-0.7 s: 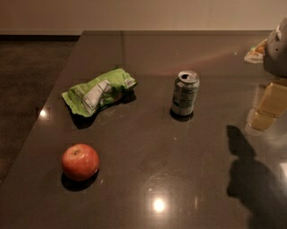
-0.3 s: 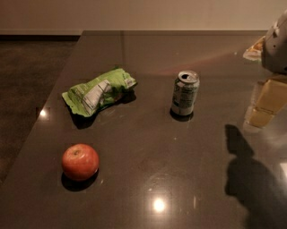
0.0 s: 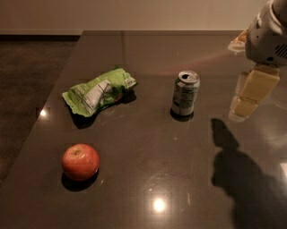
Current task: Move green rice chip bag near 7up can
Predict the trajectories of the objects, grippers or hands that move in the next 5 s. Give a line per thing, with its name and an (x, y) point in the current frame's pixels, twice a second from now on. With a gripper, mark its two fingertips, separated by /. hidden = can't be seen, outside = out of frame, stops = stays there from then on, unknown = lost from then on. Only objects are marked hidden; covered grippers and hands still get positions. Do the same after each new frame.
green rice chip bag: (99, 92) (99, 92) (99, 92) (99, 92) (99, 92) (99, 92) (99, 92) (99, 93) (99, 93) (108, 89) (119, 86)
robot gripper: (236, 119)/(230, 48) (204, 105)/(198, 40) (174, 98)/(170, 38) (150, 96)/(148, 41) (134, 98)/(132, 48) (128, 102)/(126, 55) (123, 105)/(121, 62) (119, 103)/(118, 75) (117, 99)/(117, 84) (125, 96)/(124, 82) (135, 93)/(135, 79)

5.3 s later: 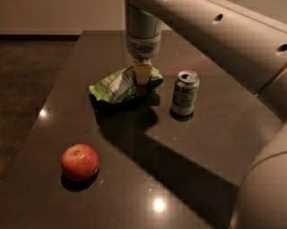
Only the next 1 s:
green rice chip bag: (126, 85) (134, 87) (140, 92)
robot gripper: (142, 92)/(141, 77) (149, 94)/(149, 80) (155, 98)/(154, 84)

